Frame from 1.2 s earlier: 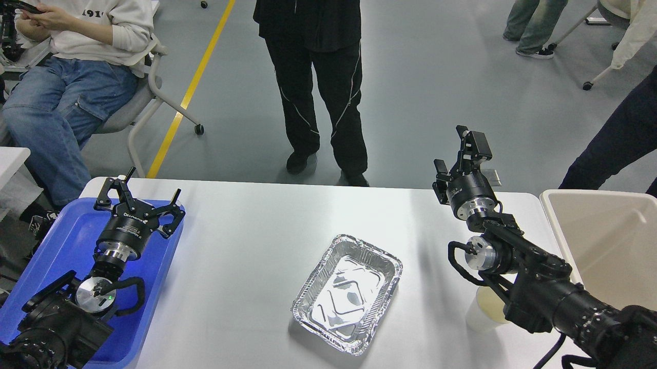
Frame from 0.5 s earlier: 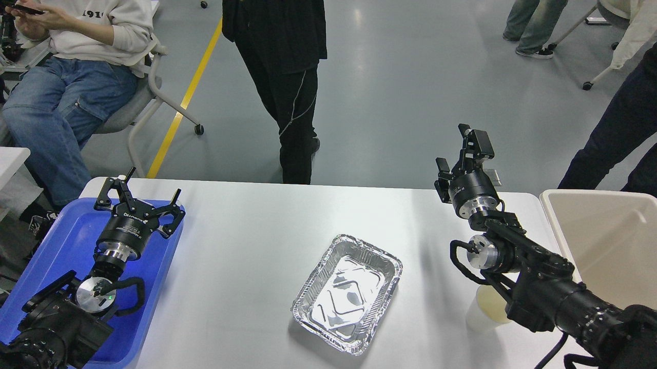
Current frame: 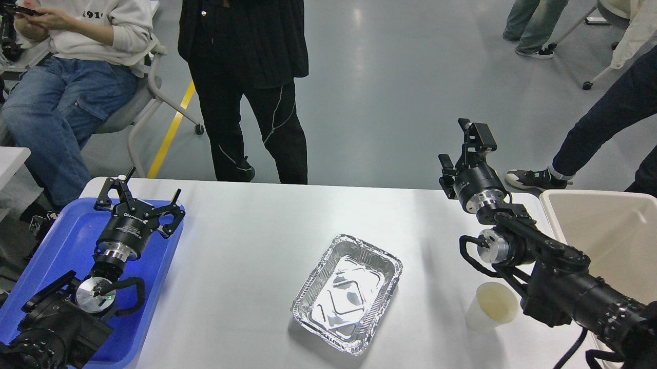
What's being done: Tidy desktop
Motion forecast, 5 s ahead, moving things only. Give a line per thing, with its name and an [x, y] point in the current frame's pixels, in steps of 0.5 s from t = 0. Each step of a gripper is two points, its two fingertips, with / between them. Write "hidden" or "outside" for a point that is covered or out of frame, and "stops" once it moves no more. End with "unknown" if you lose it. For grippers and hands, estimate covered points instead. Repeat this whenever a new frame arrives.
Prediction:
white paper cup: [492, 307] [492, 307] [492, 307] [492, 307] [492, 307] [492, 307] [494, 309] [497, 308] [496, 292] [497, 256] [496, 215]
robot's right gripper: [465, 118]/[445, 150] [454, 110]/[447, 142] [442, 120]/[454, 144] [436, 201]/[462, 194] [463, 261]/[485, 236] [491, 286]/[509, 254] [497, 295]/[502, 286] [499, 294]/[499, 294] [494, 277]/[494, 277] [494, 242]/[494, 242] [499, 198]/[499, 198]

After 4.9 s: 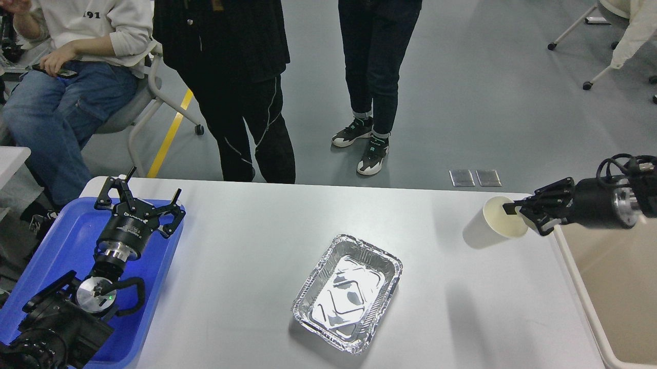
white paper cup: [495, 222] [500, 197] [543, 181] [624, 188] [649, 223] [655, 253] [656, 265] hidden hidden hidden hidden
robot's right gripper: [497, 212]/[497, 212] [503, 180]/[503, 180] [551, 169]/[551, 169] [647, 180]/[647, 180] outside outside outside outside outside outside [601, 166]/[565, 194]

